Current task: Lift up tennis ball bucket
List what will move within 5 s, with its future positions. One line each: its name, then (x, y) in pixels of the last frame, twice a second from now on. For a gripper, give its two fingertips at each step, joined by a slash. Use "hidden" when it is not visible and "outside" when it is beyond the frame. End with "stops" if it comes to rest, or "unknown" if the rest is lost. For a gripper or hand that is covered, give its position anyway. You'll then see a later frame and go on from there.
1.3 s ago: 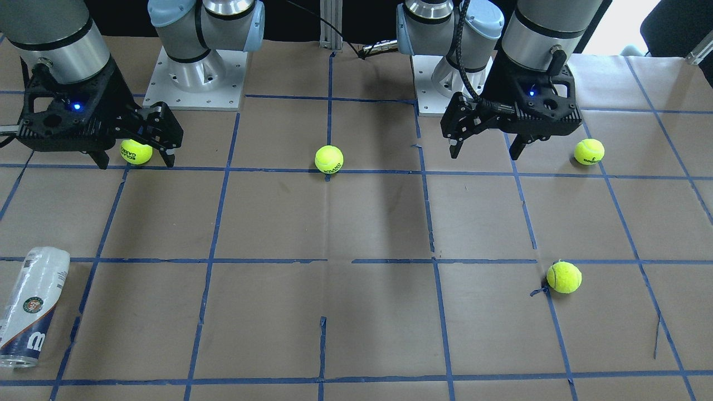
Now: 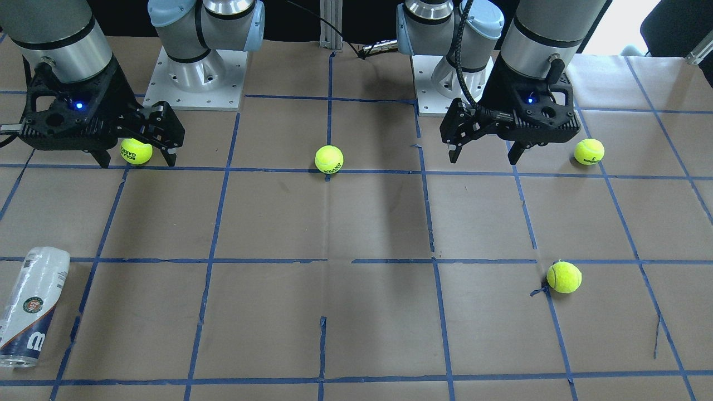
clear tennis ball can with white and blue label: (32, 306) (32, 306) (32, 306) (32, 306) (32, 306) (32, 306) (35, 307) (38, 307) (43, 308) (76, 306) (178, 298)
robot's right gripper: (171, 161)/(109, 161) (171, 160)/(110, 161) (114, 187)/(53, 184) (22, 260)/outside outside (3, 369)/outside (27, 360)/outside (49, 353)/(3, 346) (42, 354)/(5, 349) (56, 348)/(28, 346) (143, 346)/(114, 351)

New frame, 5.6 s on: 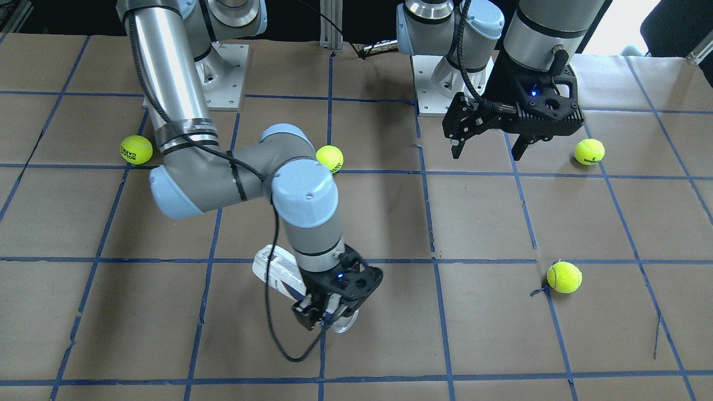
clear tennis ball can with white and blue label: (305, 288) (347, 281) (358, 286) (366, 292) (373, 299) (375, 316) (376, 333) (376, 323) (376, 325) (379, 316) (382, 306)
robot's left gripper: (511, 157)/(457, 155) (510, 157)/(456, 155) (510, 157)/(456, 155) (505, 158)/(452, 156) (495, 165)/(444, 162) (485, 204)/(446, 201) (486, 298)/(455, 297) (474, 352)/(451, 353) (442, 338)/(424, 339) (418, 326)/(403, 325) (407, 309)/(406, 309)
robot's right gripper: (332, 306)/(313, 323) (402, 273)/(400, 293) (405, 254)/(407, 275) (390, 249)/(382, 283) (319, 257)/(293, 293) (264, 224)/(221, 256) (232, 198)/(179, 222) (216, 182)/(159, 195) (211, 166)/(154, 169) (204, 161)/(146, 163) (180, 146)/(122, 145)

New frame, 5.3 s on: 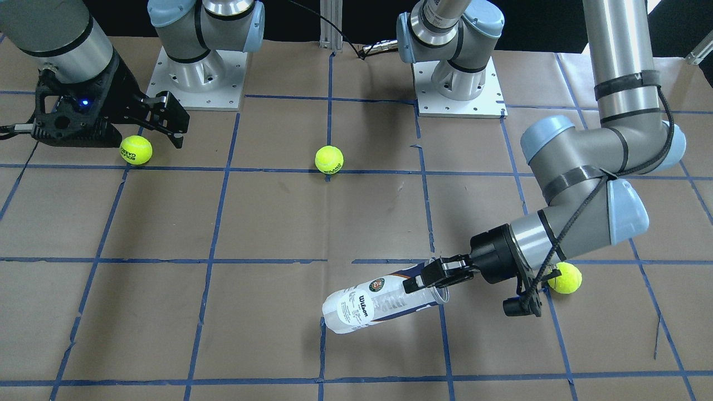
clear tennis ball can with white and blue label: (384, 299) (394, 289) (403, 279) (402, 268) (400, 262) stops
robot's left gripper: (406, 289)/(404, 289) (399, 268)/(396, 267) (403, 260)/(399, 260) (384, 249)/(381, 248) (382, 245)/(378, 244) (395, 246)/(366, 241) (445, 213)/(390, 207) (479, 170)/(425, 166) (493, 162)/(439, 159) stops
robot's right gripper: (178, 141)/(121, 140) (177, 145)/(119, 144) (174, 146)/(116, 145) (174, 147)/(116, 146) (176, 147)/(118, 146) (196, 152)/(138, 154) (201, 147)/(142, 153) (189, 154)/(129, 157) (188, 156)/(128, 158) (182, 159)/(121, 160) (172, 164)/(110, 164)

